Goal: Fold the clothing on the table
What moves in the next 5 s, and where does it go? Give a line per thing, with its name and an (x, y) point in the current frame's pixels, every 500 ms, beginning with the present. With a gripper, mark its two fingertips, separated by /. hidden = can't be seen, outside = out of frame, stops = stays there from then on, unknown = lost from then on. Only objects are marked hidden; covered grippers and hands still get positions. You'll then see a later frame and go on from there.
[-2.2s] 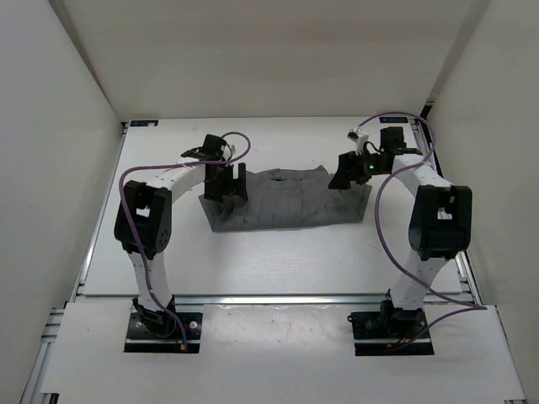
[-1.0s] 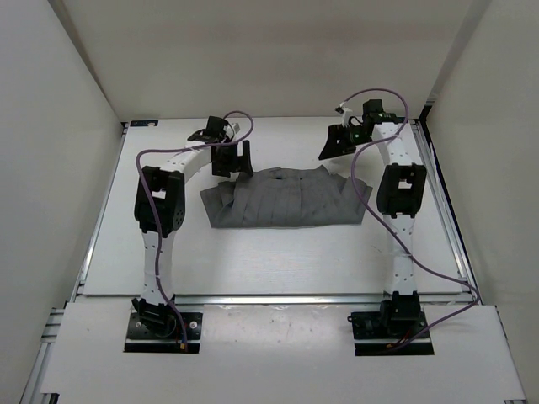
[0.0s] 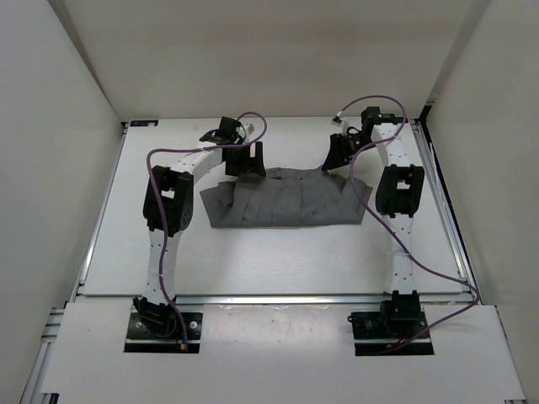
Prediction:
grey pleated skirt: (287, 199) (287, 199) (287, 199) (287, 199) (287, 199) (287, 199) (287, 199) (287, 198) (289, 198) (295, 199) (298, 205)
robot's left gripper: (245, 176)/(265, 175) (246, 177)/(266, 176) (245, 177)/(265, 175) (242, 175)/(263, 173) (236, 170)/(257, 168) (239, 175)/(259, 173) (239, 176)/(259, 173) (249, 172)/(249, 172) (247, 175)/(247, 175) (248, 177)/(249, 176) (245, 191)/(248, 189)
robot's right gripper: (322, 170)/(329, 169) (325, 168)/(325, 168) (322, 169)/(326, 168) (317, 173)/(318, 173) (319, 173)/(319, 173) (320, 173)/(320, 173) (321, 173)/(321, 173) (321, 173)/(321, 173) (323, 169)/(323, 169) (339, 166)/(339, 166) (340, 177)/(340, 177)

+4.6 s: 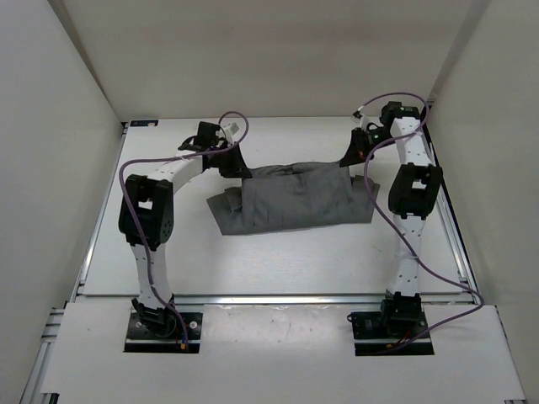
grey pleated skirt: (296, 199) (298, 206) (302, 205) (304, 198) (304, 207) (303, 212) (303, 209) (307, 201) (312, 191) stops
robot's left gripper: (248, 176)/(250, 175) (244, 192)/(248, 191) (249, 183)/(250, 183) (253, 187)/(253, 187) (249, 209)/(249, 209) (241, 205)/(241, 204) (245, 181)/(245, 181) (250, 167)/(250, 167) (245, 151)/(262, 141) (257, 170)/(275, 165) (255, 165)/(274, 161)
robot's right gripper: (340, 166)/(340, 166) (340, 179)/(340, 179) (343, 174)/(343, 174) (359, 175)/(359, 175) (360, 212)/(360, 212) (352, 196)/(352, 196) (350, 187)/(350, 187) (352, 178)/(352, 178) (362, 177)/(378, 181) (351, 180)/(363, 180) (343, 183)/(356, 182)

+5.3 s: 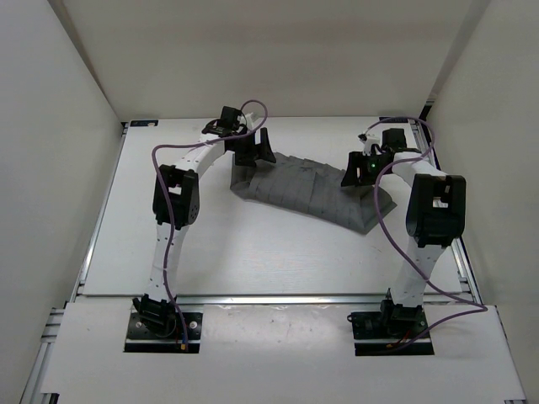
grey pleated skirt: (312, 191) (312, 191) (312, 191) (312, 191) (315, 191) (315, 191) (318, 185) (330, 167) (330, 168) (330, 168) (326, 171)
robot's left gripper: (256, 165)/(275, 161) (258, 166)/(276, 162) (260, 166)/(277, 161) (263, 166)/(279, 161) (266, 169)/(284, 165) (275, 159)/(275, 159) (277, 148)/(277, 148) (278, 124)/(286, 121) (265, 134)/(280, 125) (309, 142)/(321, 138) (291, 157)/(302, 146)
robot's right gripper: (342, 184)/(355, 184) (347, 190)/(360, 191) (347, 192)/(358, 192) (352, 188)/(352, 188) (358, 185)/(358, 185) (356, 183)/(356, 183) (361, 182)/(361, 182) (371, 163)/(376, 165) (382, 164)/(382, 164) (331, 165)/(331, 165) (332, 187)/(332, 187)

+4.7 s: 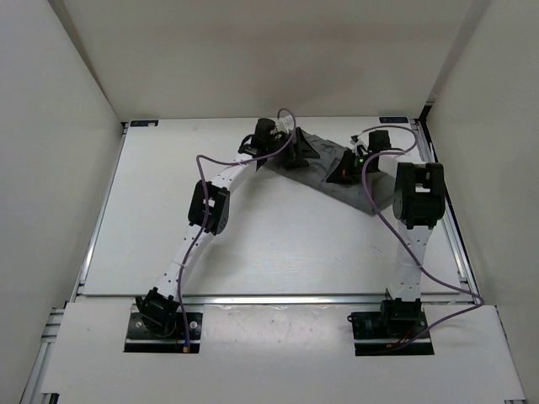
grey pleated skirt: (330, 168) (324, 172) (327, 186) (331, 199) (334, 201) (334, 201) (333, 201) (328, 199) (322, 199) (313, 203) (315, 208)
robot's left gripper: (307, 164)/(317, 156) (287, 155)/(299, 145) (277, 166)/(297, 162) (305, 207)/(328, 210) (298, 198)/(321, 200) (311, 213)/(330, 214) (310, 216)/(329, 216) (301, 220)/(320, 219) (294, 219)/(314, 217) (248, 201)/(268, 192) (299, 193)/(317, 186)
robot's right gripper: (328, 180)/(328, 180) (343, 191)/(343, 191) (375, 190)/(377, 194) (365, 195)/(371, 214) (377, 206)/(384, 228) (394, 214)/(399, 237) (395, 198)/(401, 219) (392, 200)/(392, 200) (388, 181)/(388, 181) (361, 181)/(361, 181) (364, 203)/(364, 203)

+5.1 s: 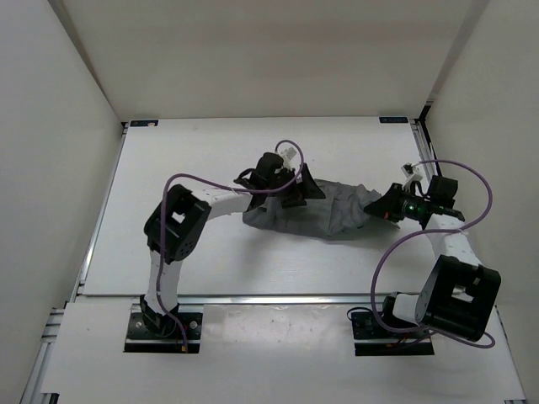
grey pleated skirt: (317, 210) (324, 214) (328, 215) (327, 213) (329, 210) (330, 206) (322, 206) (321, 204) (343, 211) (318, 208) (309, 208)
robot's left gripper: (306, 202)/(324, 196) (310, 216)/(325, 206) (313, 217)/(327, 206) (311, 221)/(325, 210) (306, 221)/(321, 210) (276, 225)/(293, 214) (291, 223)/(305, 211) (288, 223)/(301, 211) (281, 225)/(295, 213) (279, 224)/(293, 212) (288, 224)/(300, 212)
robot's right gripper: (365, 208)/(365, 208) (360, 221)/(373, 235) (361, 229)/(370, 251) (369, 214)/(375, 229) (378, 210)/(378, 210) (372, 189)/(372, 189) (317, 187)/(317, 187) (364, 179)/(364, 179) (396, 225)/(396, 225) (361, 197)/(361, 197) (307, 213)/(307, 213)

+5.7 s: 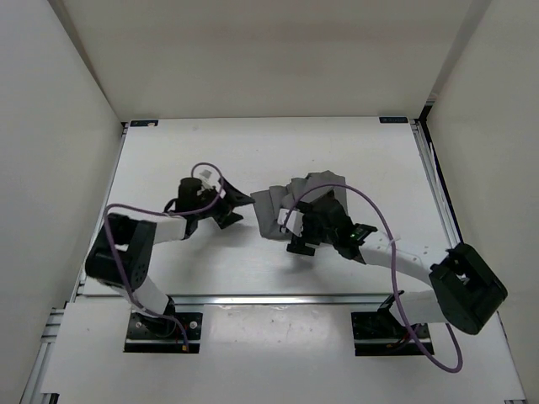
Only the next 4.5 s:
grey pleated skirt: (302, 208) (302, 208) (302, 208) (302, 208) (302, 208) (299, 209) (276, 207) stops
robot's left gripper: (243, 217)/(254, 201) (281, 188)/(298, 180) (318, 157)/(341, 157) (315, 198)/(337, 213) (315, 196)/(322, 201) (280, 207)/(280, 207) (217, 223)/(237, 209) (257, 152)/(277, 149) (261, 202)/(268, 198) (259, 209)/(266, 204)
robot's right gripper: (295, 240)/(301, 213) (340, 174)/(364, 159) (342, 201)/(362, 195) (368, 192)/(390, 195) (368, 193)/(390, 195) (367, 199)/(389, 201) (359, 203)/(380, 202) (343, 211)/(343, 211) (307, 202)/(307, 202) (293, 213)/(293, 213)

